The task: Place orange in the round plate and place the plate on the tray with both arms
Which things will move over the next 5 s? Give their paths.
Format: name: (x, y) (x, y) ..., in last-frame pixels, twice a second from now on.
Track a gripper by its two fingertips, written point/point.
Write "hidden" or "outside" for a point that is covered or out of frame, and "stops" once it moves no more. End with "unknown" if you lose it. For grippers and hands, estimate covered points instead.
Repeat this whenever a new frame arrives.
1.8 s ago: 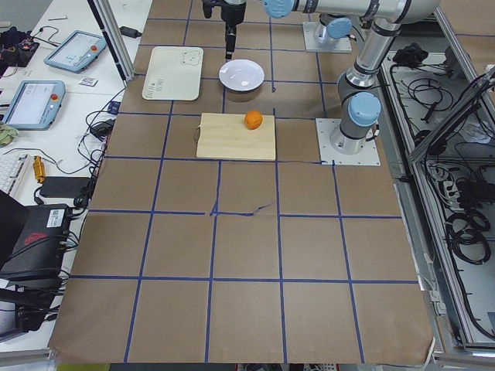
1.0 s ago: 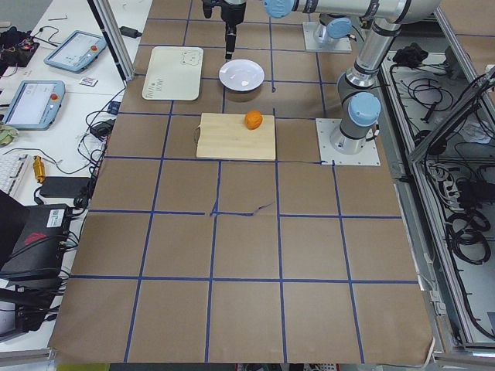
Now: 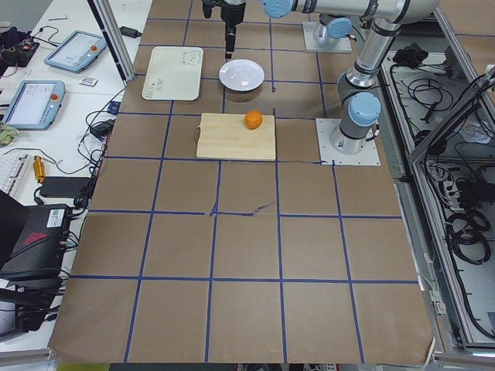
orange: (253, 120) (253, 120) (253, 120) (253, 120) (253, 119) (253, 115) (249, 103) (246, 92) (245, 86) (244, 80) (243, 76)
right gripper: (228, 59)/(230, 54) (233, 77)/(235, 72) (239, 96)/(241, 90) (244, 114)/(246, 108) (250, 121)/(252, 113) (253, 122)/(256, 113) (250, 109)/(252, 100) (246, 97)/(248, 88) (243, 85)/(244, 78) (239, 74)/(241, 67) (237, 59)/(238, 54)

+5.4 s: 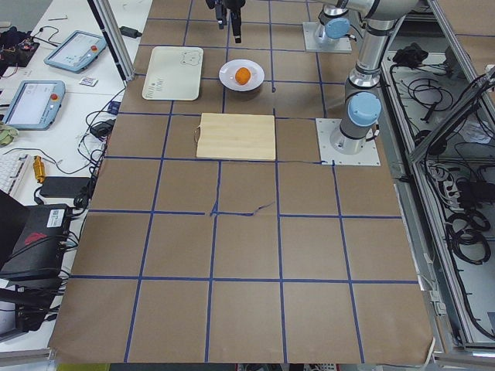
orange: (243, 76) (243, 76) (243, 76) (243, 76) (242, 76) (237, 75) (219, 69) (200, 64) (185, 60) (181, 63) (176, 66)
white round plate: (241, 75) (241, 75) (241, 75) (241, 75) (241, 75) (236, 74) (217, 68) (199, 62) (184, 59) (179, 62) (175, 65)
right gripper: (237, 43)/(239, 38) (234, 47)/(236, 43) (232, 51)/(234, 46) stops
left gripper: (221, 29)/(222, 24) (227, 49)/(228, 43) (235, 57)/(235, 52) (242, 64)/(243, 58) (243, 65)/(244, 61) (239, 64)/(240, 61) (222, 59)/(223, 56) (205, 54)/(206, 50) (192, 47)/(193, 44) (188, 39)/(189, 35) (185, 31)/(185, 26)

